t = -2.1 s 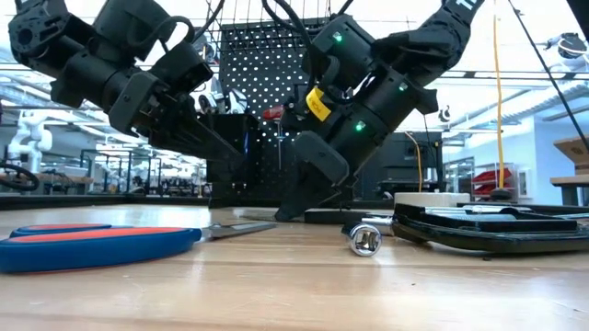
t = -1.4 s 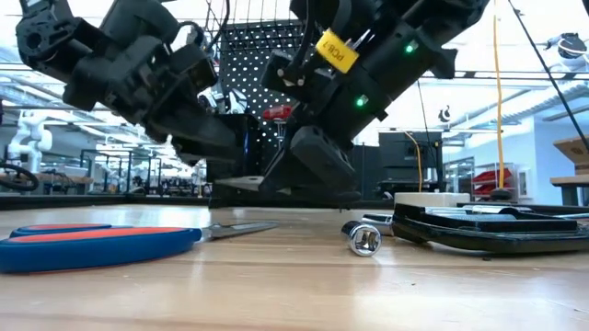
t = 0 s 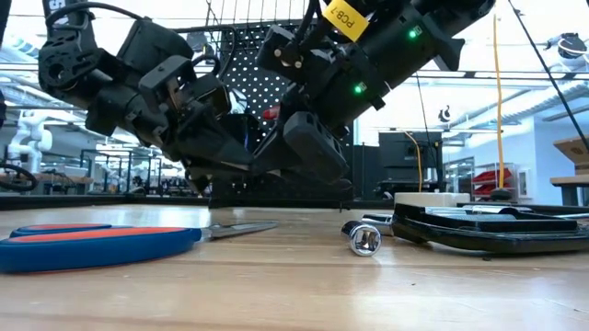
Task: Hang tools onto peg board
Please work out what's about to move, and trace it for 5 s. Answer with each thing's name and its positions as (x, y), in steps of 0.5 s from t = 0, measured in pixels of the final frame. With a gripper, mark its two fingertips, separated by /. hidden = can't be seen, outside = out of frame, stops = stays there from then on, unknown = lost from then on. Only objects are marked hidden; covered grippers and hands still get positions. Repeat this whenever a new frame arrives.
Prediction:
needle-nose pliers with black handles: (282, 173) (290, 112) (298, 51) hidden hidden hidden hidden hidden hidden hidden (330, 70)
robot's left gripper: (251, 168)/(250, 161) (253, 166)/(253, 165) (265, 77)/(265, 75) outside outside outside outside outside (331, 35)/(334, 7) (324, 24)/outside (333, 32)/outside
robot's right gripper: (258, 165)/(259, 160) (268, 166)/(269, 158) (353, 49)/(349, 54) outside outside outside outside outside outside (324, 57)/(324, 59) (312, 78)/(311, 80)

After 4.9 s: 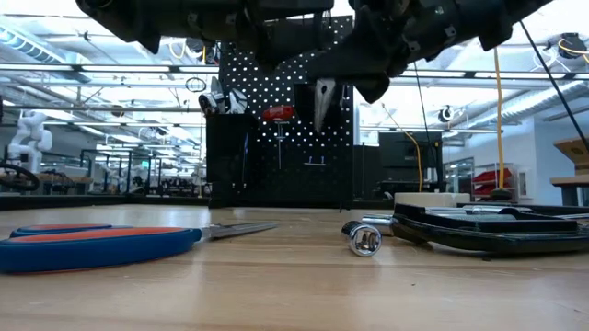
needle-nose pliers with black handles: (328, 66) (334, 79) (335, 79) (333, 79) (331, 78) (332, 80) (332, 80) (333, 82) (311, 71) (289, 60) (267, 56)
robot's left gripper: (333, 35)/(332, 4) (338, 39)/(340, 8) (355, 45)/(361, 14) (353, 43)/(361, 12) (358, 34)/(366, 2) (365, 38)/(374, 7) (368, 33)/(373, 11) (369, 27)/(370, 25) (359, 37)/(359, 35) (341, 45)/(342, 44) outside
robot's right gripper: (310, 74)/(310, 76) (312, 82)/(312, 84) (314, 84)/(314, 86) (314, 85)/(314, 87) (312, 85)/(312, 87) (313, 87)/(313, 89) (313, 87)/(313, 89) (313, 88)/(313, 91) (318, 78)/(317, 87) (374, 67)/(369, 78) (385, 89)/(382, 96)

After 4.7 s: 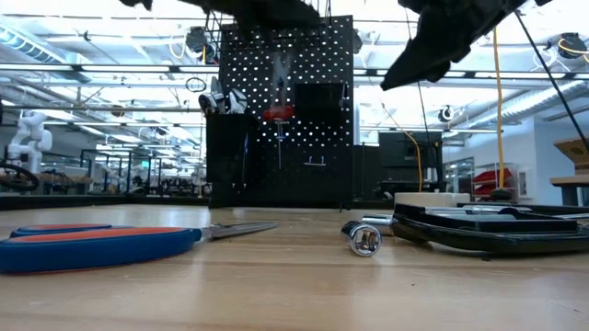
needle-nose pliers with black handles: (281, 55) (258, 57) (236, 59) (227, 75) (226, 100) (224, 115) (223, 120) (223, 120) hidden hidden hidden
robot's left gripper: (318, 20)/(319, 19) (257, 14)/(258, 14) (250, 26)/(250, 26) (250, 40)/(251, 39) (258, 69)/(259, 69) (246, 85)/(254, 83) (251, 62)/(262, 54) (255, 37)/(258, 22) (254, 107)/(252, 99) (267, 127)/(267, 127) (266, 136)/(268, 138)
robot's right gripper: (386, 79)/(383, 87) (379, 89)/(377, 95) (372, 80)/(370, 86) (368, 75)/(366, 81) (368, 75)/(366, 81) (368, 75)/(366, 81) (369, 76)/(367, 82) (369, 76)/(367, 82) (403, 137)/(400, 144) (430, 162)/(427, 167) (421, 158)/(419, 163)

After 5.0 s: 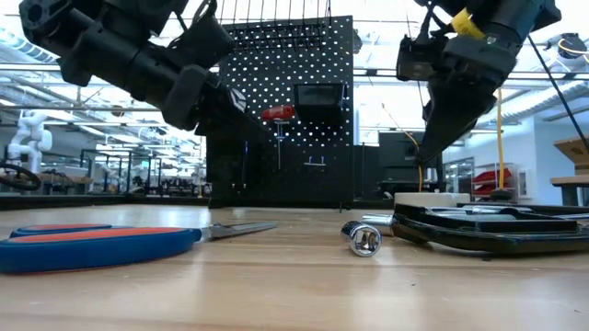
blue and orange scissors: (124, 243) (124, 243) (124, 243) (124, 243) (124, 243) (124, 243) (124, 243) (97, 239) (149, 235) stops
robot's left gripper: (266, 136)/(268, 138) (276, 126)/(265, 123) (279, 131)/(270, 128) (278, 131)/(270, 128) (248, 98)/(235, 87) (237, 106)/(226, 101) (235, 100)/(223, 90) (231, 96)/(218, 84) (230, 99)/(217, 87) stops
robot's right gripper: (421, 158)/(419, 163) (426, 148)/(416, 156) (416, 197)/(401, 198) (333, 97)/(323, 110) (277, 135)/(268, 134) (216, 200)/(207, 191) (230, 215)/(219, 206) (234, 260)/(222, 249) (236, 193)/(224, 187) (240, 200)/(224, 191) (269, 268)/(257, 260)

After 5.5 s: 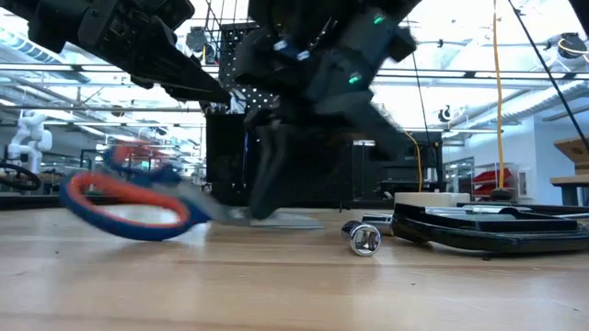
blue and orange scissors: (171, 200) (223, 184) (226, 199) (228, 215) (231, 224) (232, 224) (233, 223) (231, 219) stops
robot's left gripper: (229, 100)/(216, 88) (228, 52)/(212, 32) (189, 66)/(165, 32) (174, 151)/(152, 125) (193, 193)/(174, 186) (196, 213)/(175, 214) (201, 223)/(195, 225) (196, 222)/(192, 223) (187, 150)/(187, 150) (189, 136)/(189, 136) (190, 135)/(190, 135)
robot's right gripper: (276, 227)/(275, 226) (311, 189)/(310, 188) (307, 164)/(307, 164) (303, 164)/(303, 164) (301, 163)/(301, 163) (296, 161)/(296, 161) (262, 123)/(263, 122) (257, 118)/(258, 117) (263, 83)/(264, 83) (262, 81)/(262, 80) (259, 90)/(260, 89)

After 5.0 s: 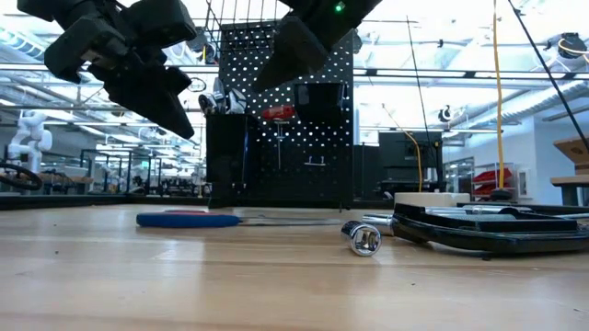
blue and orange scissors: (226, 220) (226, 220) (226, 220) (229, 220) (234, 220) (231, 168) (232, 87) (246, 28) (266, 41) (277, 51) (279, 53)
robot's left gripper: (190, 135)/(190, 135) (181, 157)/(176, 157) (194, 183)/(183, 181) (184, 235)/(173, 241) (184, 240)/(180, 243) (177, 188)/(172, 188) (199, 113)/(194, 109) (238, 62)/(238, 58) (249, 51)/(253, 52) (264, 57)/(269, 60) (265, 61)/(273, 68)
robot's right gripper: (259, 90)/(260, 89) (267, 114)/(267, 114) (268, 123)/(268, 122) (269, 123)/(269, 123) (273, 126)/(273, 126) (282, 121)/(281, 121) (357, 50)/(357, 50) (379, 14)/(378, 21) outside/(321, 30) (286, 19)/(299, 43) (291, 33)/(292, 35)

